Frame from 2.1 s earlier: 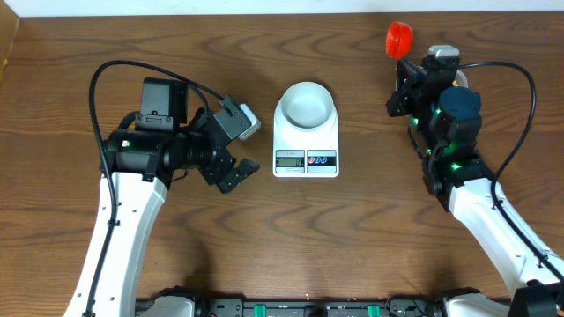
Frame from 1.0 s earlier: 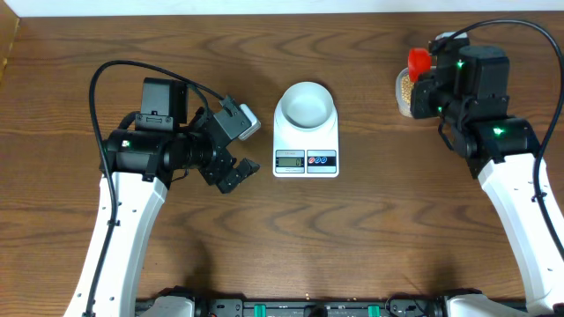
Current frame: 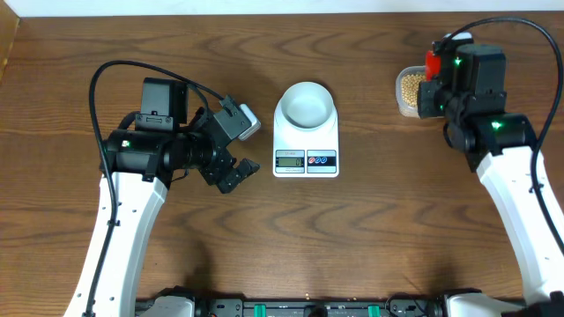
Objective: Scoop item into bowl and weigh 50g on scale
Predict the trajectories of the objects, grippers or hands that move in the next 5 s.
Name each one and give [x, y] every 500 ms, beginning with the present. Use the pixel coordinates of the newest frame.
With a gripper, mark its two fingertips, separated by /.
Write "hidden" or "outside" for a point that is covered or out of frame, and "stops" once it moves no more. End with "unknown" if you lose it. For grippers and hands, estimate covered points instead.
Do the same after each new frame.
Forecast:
red measuring scoop: [436, 69] hidden hidden hidden hidden hidden hidden hidden [441, 93] stops
robot's right gripper: [434, 79]/[434, 79] [438, 78]/[438, 78] [441, 85]/[441, 85] [442, 83]/[442, 83] [442, 86]/[442, 86] [440, 94]/[440, 94] [438, 96]/[438, 96] stops

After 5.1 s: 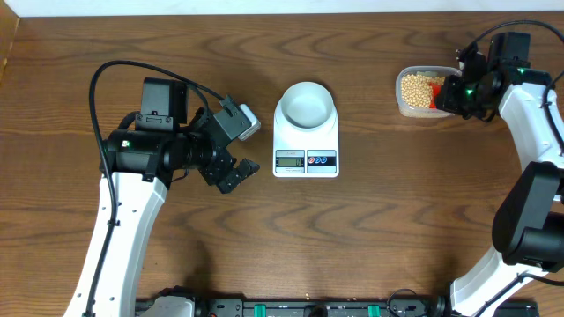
red measuring scoop: [438, 95] [439, 95] [439, 95] [437, 93] [435, 93] [437, 92] [442, 88] [441, 85] [443, 83] [440, 76] [421, 73]
robot's right gripper: [437, 100]/[437, 100] [443, 99]/[443, 99] [451, 97]/[451, 97] [439, 104]/[439, 104] [438, 102]/[438, 102] [443, 101]/[443, 101] [450, 98]/[450, 98] [452, 96]/[452, 96] [454, 94]/[454, 94] [451, 88]/[451, 88] [434, 86]/[434, 86]

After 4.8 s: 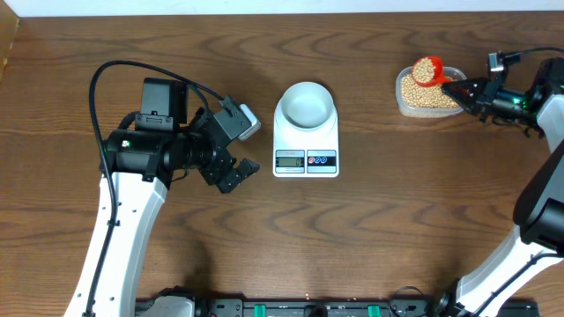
red measuring scoop: [432, 73] [405, 72] [362, 75] [345, 82] [328, 90] [324, 90] [324, 90] [323, 91] stops
robot's right gripper: [443, 86]/[443, 86] [417, 86]/[417, 86] [377, 87]/[377, 87] [347, 97]/[347, 97] [341, 100]/[341, 100] [340, 99]/[340, 99] [341, 100]/[341, 100] [339, 102]/[339, 102] stops

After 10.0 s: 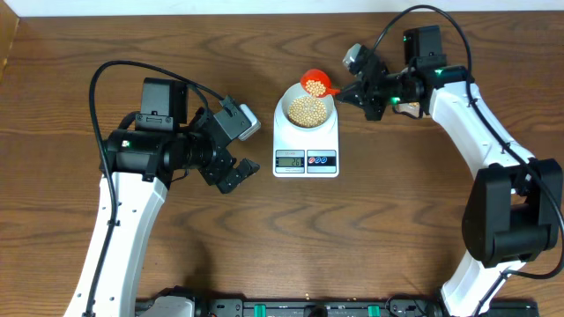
red measuring scoop: [318, 85] [317, 85] [317, 86] [317, 86] [318, 85] [317, 87] [330, 63] [397, 63] [442, 72] [435, 83] [420, 88]
robot's right gripper: [338, 96]/[338, 96] [336, 97]/[336, 97] [336, 97]/[336, 97] [336, 97]/[336, 97] [337, 97]/[337, 97] [332, 100]/[332, 100] [345, 78]/[345, 78] [442, 66]/[442, 66] [445, 95]/[445, 95] [443, 99]/[443, 99] [424, 102]/[424, 102]

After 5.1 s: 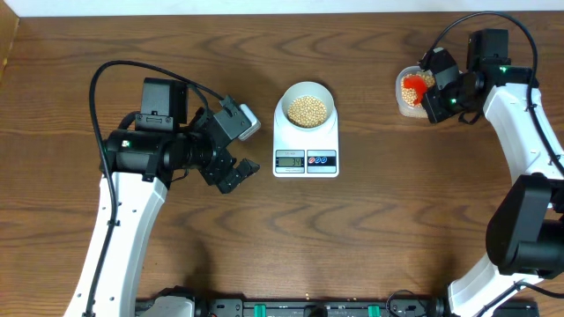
red measuring scoop: [416, 90] [422, 91] [417, 92] [424, 94] [432, 94] [436, 88] [428, 80] [402, 76] [364, 78] [352, 76] [339, 74]
robot's right gripper: [424, 103]/[424, 103] [431, 102]/[431, 102] [418, 108]/[418, 108] [432, 105]/[432, 105] [440, 107]/[440, 107] [450, 100]/[450, 100] [447, 93]/[447, 93] [410, 89]/[410, 89] [380, 92]/[380, 92] [367, 90]/[367, 90] [356, 87]/[356, 87]

